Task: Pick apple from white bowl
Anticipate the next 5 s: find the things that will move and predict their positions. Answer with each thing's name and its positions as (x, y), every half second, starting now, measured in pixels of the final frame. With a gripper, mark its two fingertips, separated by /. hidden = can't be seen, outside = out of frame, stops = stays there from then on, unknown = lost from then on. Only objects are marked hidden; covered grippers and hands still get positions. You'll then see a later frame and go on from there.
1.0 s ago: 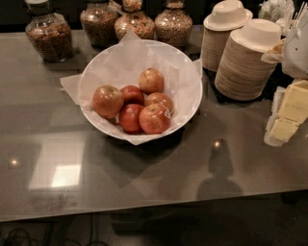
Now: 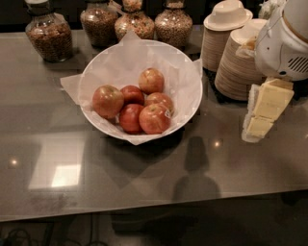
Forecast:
robot gripper: (249, 139)/(239, 52) (240, 135)/(230, 48) (212, 123)/(204, 35) (208, 122)/(203, 35) (186, 115)/(181, 30) (165, 109)/(154, 28) (152, 109)/(140, 39) (140, 110)/(128, 50) (131, 115)/(117, 56) (123, 117)/(110, 63) (120, 118)/(106, 67)

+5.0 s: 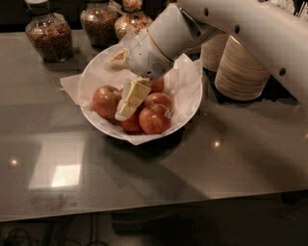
red-green apple: (108, 101) (108, 101) (108, 101) (108, 101) (108, 101) (108, 100) (109, 98) (109, 96) (107, 94) (111, 95) (115, 95)
robot gripper: (120, 118)/(106, 67) (118, 121)/(105, 74) (114, 122)/(103, 78) (110, 121)/(100, 82) (105, 118)/(97, 86) (104, 117)/(96, 88) (105, 115)/(97, 86) (105, 113)/(97, 82) (103, 112)/(95, 79) (108, 113)/(99, 80) (112, 115)/(102, 80)

